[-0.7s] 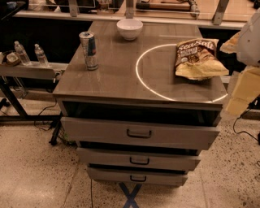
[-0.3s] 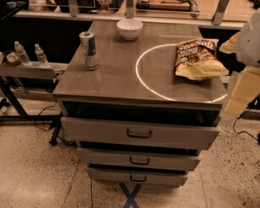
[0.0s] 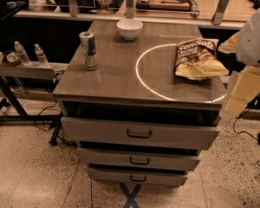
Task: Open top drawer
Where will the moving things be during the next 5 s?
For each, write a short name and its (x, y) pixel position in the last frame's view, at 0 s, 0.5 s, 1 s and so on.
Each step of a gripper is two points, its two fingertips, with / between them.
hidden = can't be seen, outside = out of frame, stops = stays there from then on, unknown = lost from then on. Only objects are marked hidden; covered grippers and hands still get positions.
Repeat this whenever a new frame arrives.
gray top drawer: (140, 124) (140, 124) (140, 124) (140, 124) (140, 124) (140, 124) (140, 124) (140, 125) (139, 128) (139, 139) (139, 141)
robot gripper with yellow fingers: (219, 49)/(224, 115) (216, 81)/(225, 147) (212, 92)/(222, 157) (205, 95)/(213, 158) (196, 105)/(204, 164) (190, 113)/(198, 168) (184, 118)/(192, 165) (182, 125)/(187, 158) (183, 133)/(185, 147) (198, 151)/(199, 157) (201, 149)/(202, 155)

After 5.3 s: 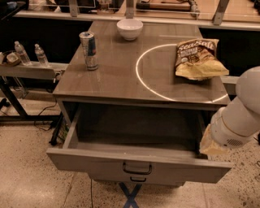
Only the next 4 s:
gray top drawer: (139, 142) (139, 142) (139, 142) (139, 142) (139, 142) (138, 147) (138, 152) (138, 157) (137, 162)
robot gripper with yellow fingers: (200, 145)/(200, 152) (194, 143)/(194, 149) (187, 141)/(187, 147) (183, 142)/(183, 147) (185, 149)/(185, 154) (193, 160)/(193, 166) (196, 164)/(197, 170) (198, 165)/(198, 171) (199, 166)/(200, 172)

